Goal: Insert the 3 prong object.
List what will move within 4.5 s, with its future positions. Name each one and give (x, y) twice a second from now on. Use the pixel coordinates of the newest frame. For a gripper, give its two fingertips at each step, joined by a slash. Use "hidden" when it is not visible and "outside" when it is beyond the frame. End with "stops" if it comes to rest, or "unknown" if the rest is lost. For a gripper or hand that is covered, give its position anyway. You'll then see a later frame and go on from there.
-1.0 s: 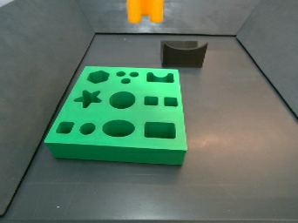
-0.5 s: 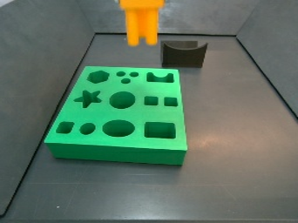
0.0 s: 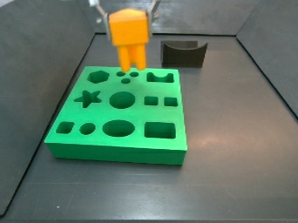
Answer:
orange three-prong peg: (130, 38) (122, 47) (121, 52) (120, 52) (124, 52) (128, 52) (127, 52) (124, 53) (119, 60) (118, 69)
green board with shaped holes: (121, 112) (121, 112) (121, 112) (121, 112) (121, 112) (121, 112) (121, 112) (121, 112) (116, 112) (114, 112)
gripper: (138, 36)/(118, 38) (132, 46)/(113, 47) (130, 51)/(113, 51) (128, 53)/(113, 50) (125, 55)/(115, 49) (129, 53)/(121, 47) (126, 54)/(120, 47) (123, 55)/(118, 47) (118, 62)/(113, 54) (117, 73)/(113, 66)

